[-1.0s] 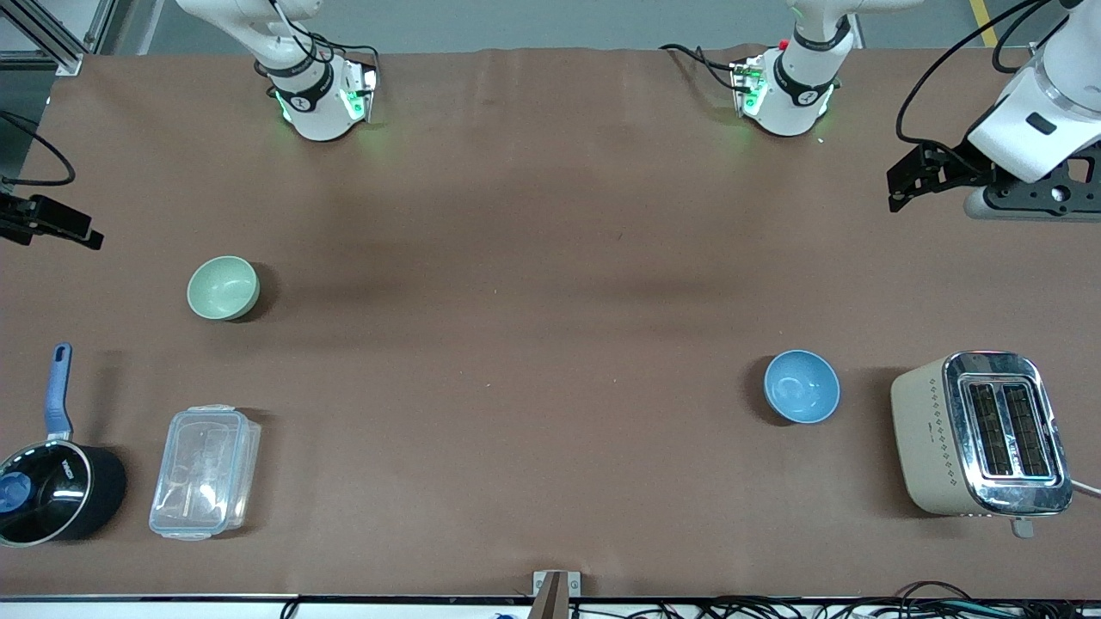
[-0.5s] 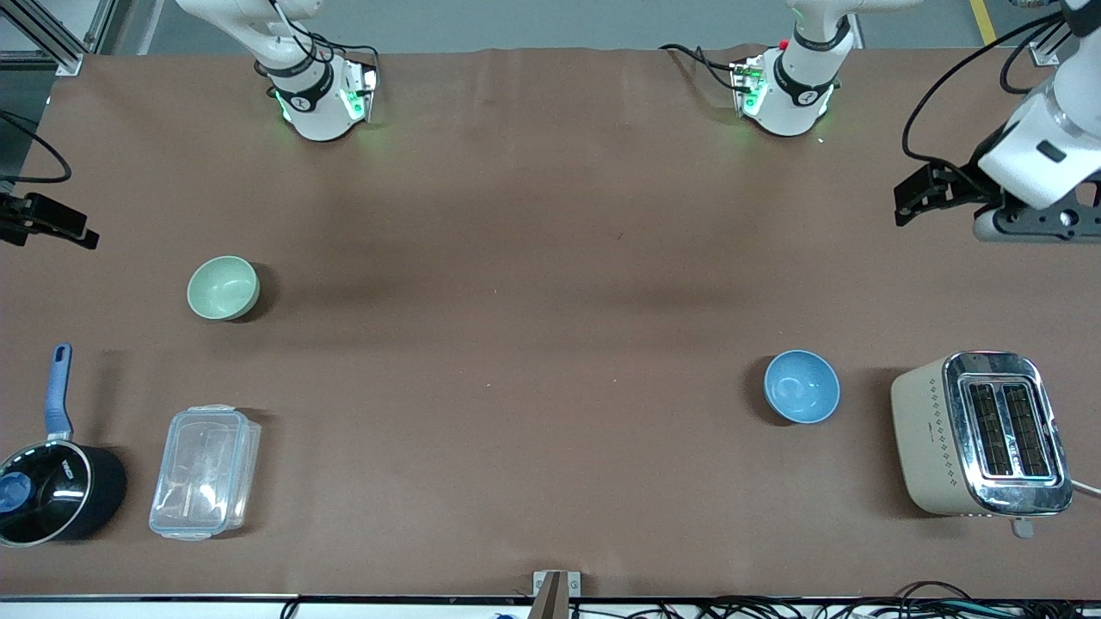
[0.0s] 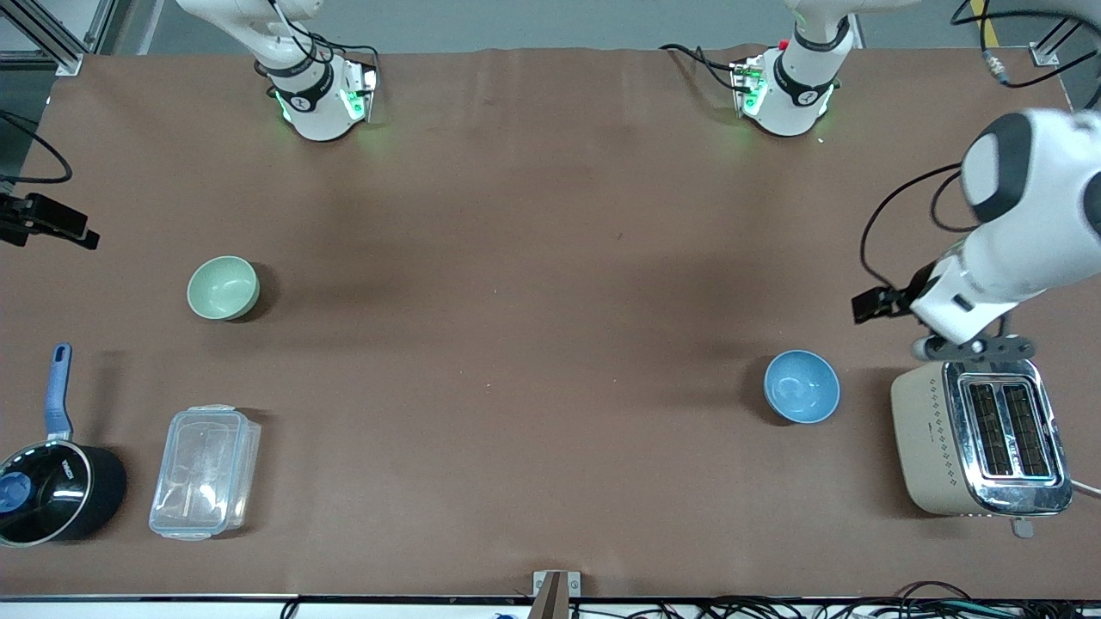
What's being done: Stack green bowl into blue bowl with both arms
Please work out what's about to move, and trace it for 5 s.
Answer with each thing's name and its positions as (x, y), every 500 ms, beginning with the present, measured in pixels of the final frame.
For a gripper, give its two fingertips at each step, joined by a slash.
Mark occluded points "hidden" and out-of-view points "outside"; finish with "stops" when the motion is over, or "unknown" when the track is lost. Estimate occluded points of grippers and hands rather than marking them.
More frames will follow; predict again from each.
green bowl: (224, 287) (224, 287) (224, 287) (224, 287) (224, 287) (225, 292) (233, 303) (286, 304) (345, 309) (406, 317) (468, 325)
blue bowl: (802, 387) (802, 387) (802, 387) (796, 381) (699, 370) (564, 310) (537, 297) stops
robot's left gripper: (861, 316)/(919, 316) (824, 357)/(874, 356) (822, 377)/(857, 375) (831, 384)/(834, 384) (724, 369)/(727, 369) (595, 307)/(598, 307) (568, 294)/(571, 293) (592, 333)/(628, 321) (763, 326)/(824, 313) (866, 255)/(936, 250) (903, 232)/(975, 229)
robot's right gripper: (29, 240)/(95, 243) (38, 276)/(98, 275) (115, 292)/(163, 289) (158, 290)/(195, 288) (189, 289)/(209, 288) (201, 292)/(203, 292) (206, 300)/(209, 300) (254, 297)/(257, 298) (324, 303)/(326, 303) (386, 308)/(388, 308) (444, 313)/(446, 314)

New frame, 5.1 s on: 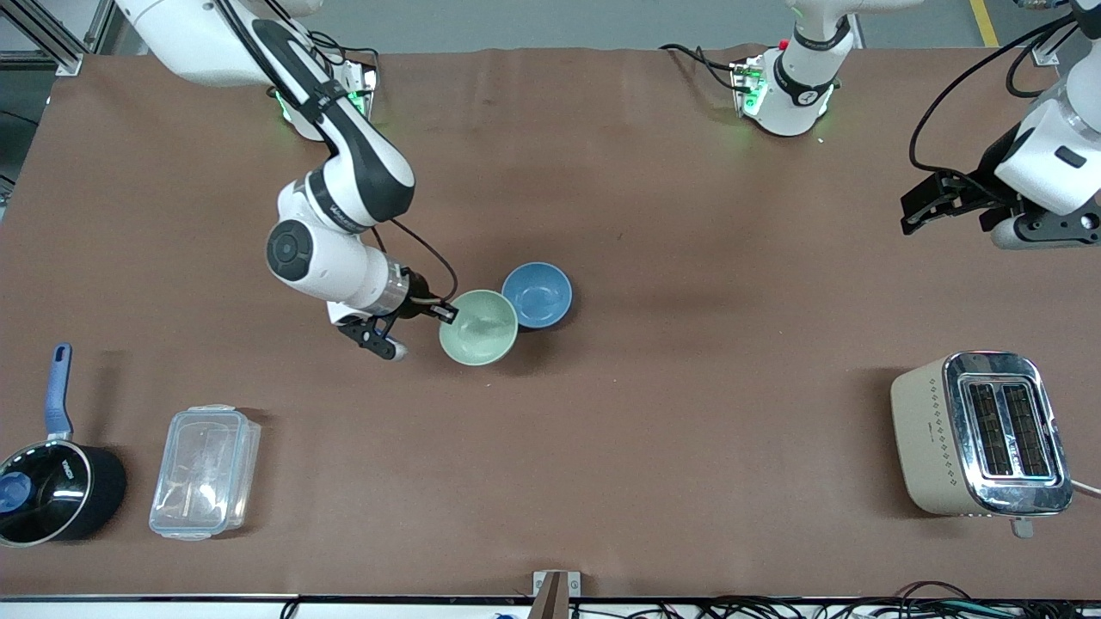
green bowl: (478, 327) (498, 314) (513, 300) (527, 290) stops
robot's left gripper: (907, 228)/(979, 225) (923, 218)/(993, 214) (920, 218)/(992, 213) (915, 218)/(987, 214) (915, 220)/(986, 217) (911, 223)/(982, 220) (910, 222)/(981, 219) (909, 222)/(980, 219) (906, 222)/(978, 219) (900, 215)/(971, 213) (898, 208)/(970, 207)
robot's right gripper: (452, 313)/(453, 313) (475, 301)/(476, 302) (488, 285)/(489, 286) (498, 277)/(500, 277) (506, 274)/(508, 275) (509, 272)/(513, 273) (508, 276)/(511, 278) (501, 283)/(510, 286) (373, 287)/(419, 298) (213, 278)/(267, 284) (95, 247)/(154, 251)

